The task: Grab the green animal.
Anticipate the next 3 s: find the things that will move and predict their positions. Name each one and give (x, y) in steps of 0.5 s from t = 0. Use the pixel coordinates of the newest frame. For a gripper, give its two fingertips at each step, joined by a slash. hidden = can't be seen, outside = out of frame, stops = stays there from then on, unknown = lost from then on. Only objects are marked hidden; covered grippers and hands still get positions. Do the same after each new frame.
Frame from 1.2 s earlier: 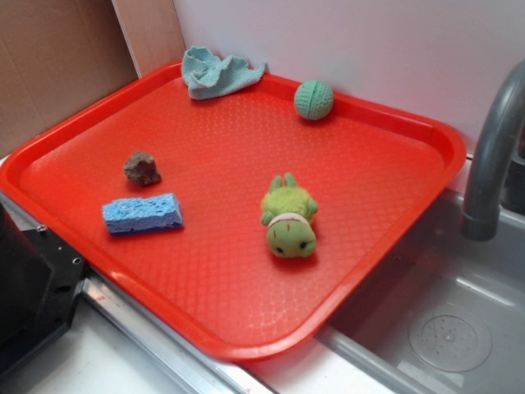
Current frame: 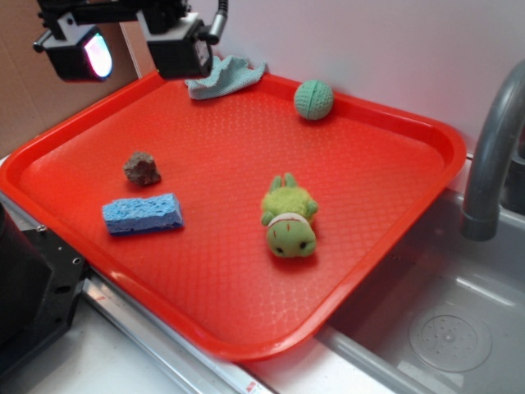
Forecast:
green plush turtle: (289, 218) (289, 218) (289, 218) (292, 220) (283, 207) (184, 136) (2, 97)
robot's right gripper: (110, 83)/(188, 79) (165, 146)/(239, 145) (228, 198)/(299, 200) (242, 195)/(312, 199) (267, 220)/(315, 225) (201, 127)/(223, 139) outside

